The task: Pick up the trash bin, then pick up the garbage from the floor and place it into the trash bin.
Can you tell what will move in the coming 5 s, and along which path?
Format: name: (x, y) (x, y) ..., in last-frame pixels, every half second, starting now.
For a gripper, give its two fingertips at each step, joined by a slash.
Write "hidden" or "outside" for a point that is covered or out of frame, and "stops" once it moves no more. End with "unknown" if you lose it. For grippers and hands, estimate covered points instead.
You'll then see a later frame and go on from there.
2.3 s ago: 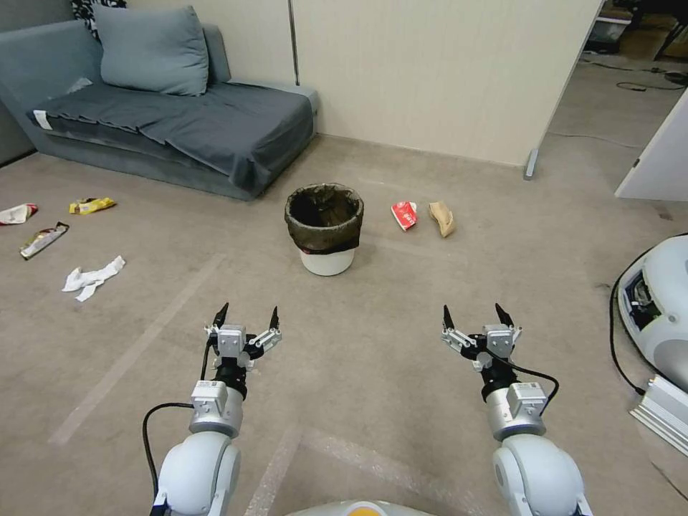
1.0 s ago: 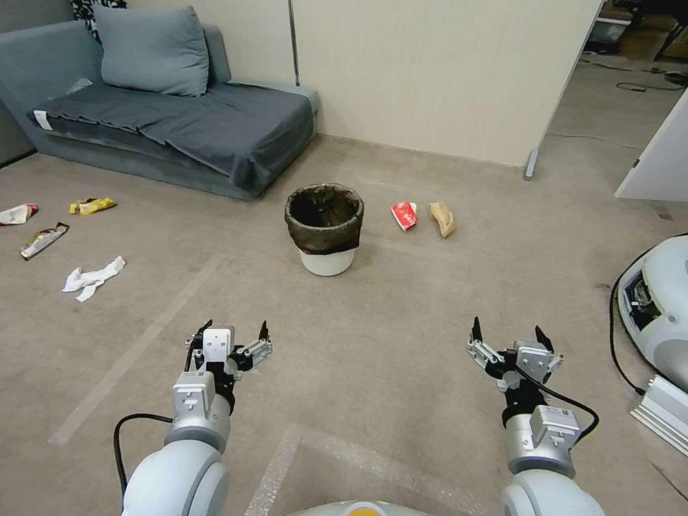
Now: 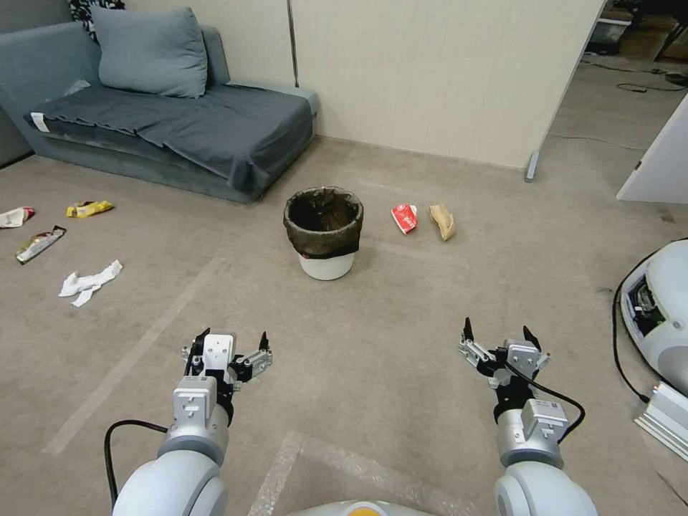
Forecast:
white trash bin with black liner: (324, 232) (322, 240) (322, 251) (321, 271) (318, 300) (316, 319) (315, 335) stops
brown paper bag: (443, 221) (444, 228) (448, 237) (454, 253) (462, 275) (467, 290) (471, 302) stops
crushed red paper cup: (404, 218) (405, 224) (408, 233) (412, 249) (416, 271) (419, 285) (421, 297) stops
robot's left gripper: (208, 331)/(264, 333) (208, 331)/(264, 333) (208, 330)/(264, 332) (206, 331)/(262, 334) (206, 332)/(262, 334) (205, 328)/(260, 329) (211, 322)/(265, 324) (225, 321)/(273, 320) (227, 326)/(270, 321) (238, 332)/(279, 326) (254, 348)/(293, 339)
robot's right gripper: (525, 328)/(468, 319) (524, 328)/(468, 320) (523, 327)/(468, 318) (519, 329)/(465, 320) (517, 331)/(464, 322) (518, 331)/(464, 322) (521, 337)/(467, 328) (518, 339)/(465, 330) (515, 343)/(462, 334) stops

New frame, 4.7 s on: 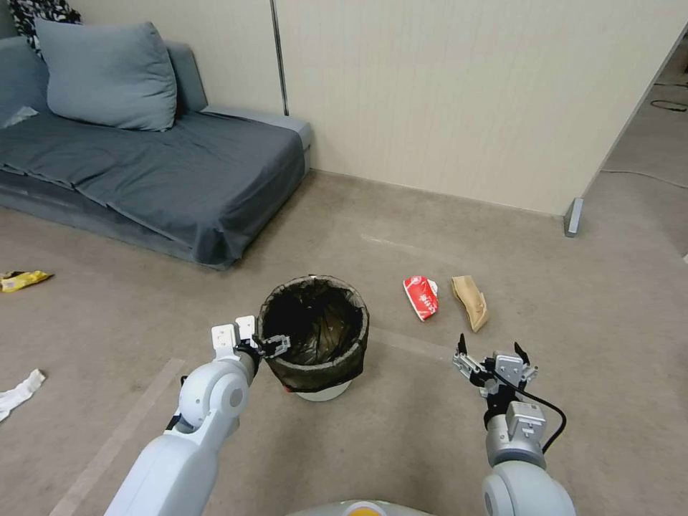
white trash bin with black liner: (315, 335) (317, 336) (318, 339) (317, 346) (310, 338) (303, 330) (298, 324) stops
brown paper bag: (471, 302) (473, 303) (472, 302) (471, 302) (471, 302) (471, 302) (471, 302) (471, 302) (474, 308) (477, 318) (482, 333)
crushed red paper cup: (421, 297) (424, 298) (423, 297) (421, 297) (421, 297) (421, 297) (421, 297) (421, 298) (423, 304) (425, 313) (428, 328)
robot's left gripper: (245, 341)/(285, 334) (258, 347)/(292, 340) (270, 345)/(281, 343) (268, 336)/(269, 336) (257, 298)/(258, 298) (238, 296)/(238, 296) (236, 295)/(236, 295) stops
robot's right gripper: (515, 344)/(463, 336) (518, 346)/(466, 336) (518, 347)/(466, 337) (518, 347)/(465, 337) (520, 344)/(467, 334) (529, 342)/(473, 334) (530, 339)/(474, 330) (529, 334)/(474, 325) (528, 337)/(473, 328) stops

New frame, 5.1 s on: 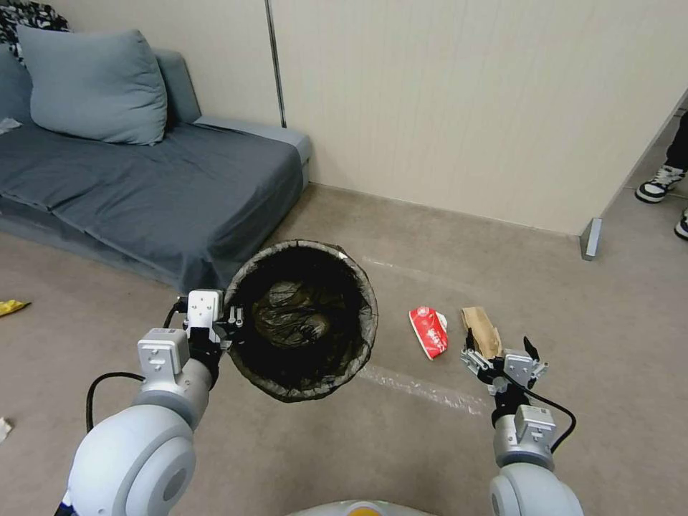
brown paper bag: (483, 336) (490, 358) (492, 365) (492, 365) (492, 365) (492, 366) (489, 367) (487, 369) (485, 362) (472, 312) (404, 220)
crushed red paper cup: (429, 331) (433, 351) (434, 358) stops
robot's right gripper: (524, 339)/(470, 330) (525, 342)/(471, 335) (549, 342)/(493, 335) (517, 342)/(473, 335) (550, 351)/(506, 347) (539, 364)/(498, 356) (531, 381)/(492, 371) (511, 382)/(489, 376) (499, 378)/(496, 377) (501, 335)/(500, 335) (422, 239)/(422, 240)

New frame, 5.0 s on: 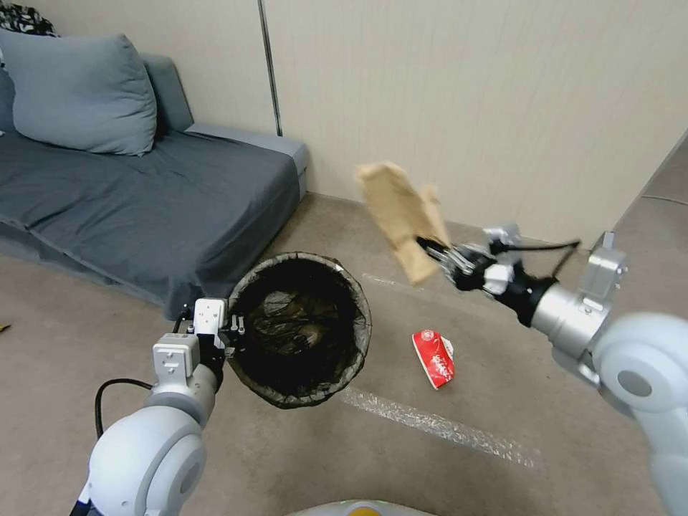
brown paper bag: (404, 220) (310, 245) (287, 275) (282, 306) (279, 323) (278, 321) (278, 321) (276, 320) stops
robot's right gripper: (422, 239)/(422, 240) (334, 247)/(333, 248) (292, 309)/(292, 310) (305, 316)/(297, 325) (324, 289)/(297, 314) (373, 239)/(334, 263) (597, 215)/(527, 212) (556, 291)/(497, 289) (489, 327)/(445, 329) (469, 343)/(430, 344) (468, 355)/(432, 353)

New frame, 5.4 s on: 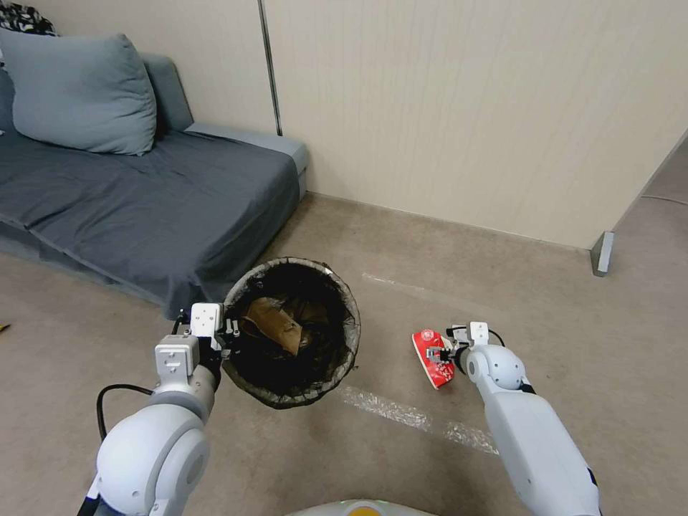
crushed red paper cup: (434, 358) (434, 356) (433, 349) (425, 311) (367, 263) (325, 312) (302, 321) (291, 310) (298, 327) (308, 341) (315, 344)
robot's right gripper: (462, 353)/(428, 350) (453, 368)/(436, 367) (435, 359)/(434, 359) (416, 314)/(415, 314) (372, 278)/(371, 279) (341, 319)/(340, 320) (321, 330)/(321, 331) (298, 315)/(298, 316) (315, 300)/(305, 321) (330, 288)/(309, 332) (492, 203)/(438, 220)

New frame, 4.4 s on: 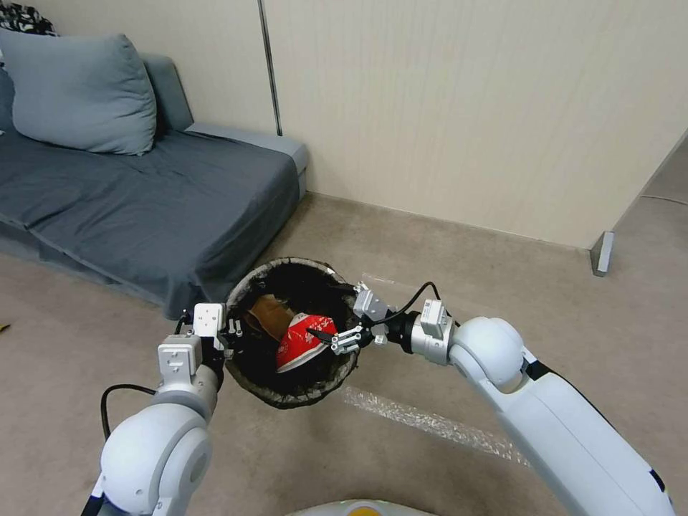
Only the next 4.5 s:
white trash bin with black liner: (292, 332) (300, 334) (306, 339) (299, 336) stops
brown paper bag: (276, 324) (283, 326) (290, 330) (282, 328) stops
crushed red paper cup: (306, 341) (313, 343) (321, 347) (312, 344) (312, 340) (309, 342) stops
robot's left gripper: (233, 306)/(233, 306) (237, 308)/(238, 308) (246, 315)/(247, 315) (237, 312)/(237, 312) stops
robot's right gripper: (328, 289)/(309, 330) (445, 196)/(397, 221) (592, 263)/(526, 260) (593, 265)/(525, 261) (572, 268)/(508, 264) (569, 277)/(505, 274) (570, 295)/(506, 291) (565, 296)/(502, 293) stops

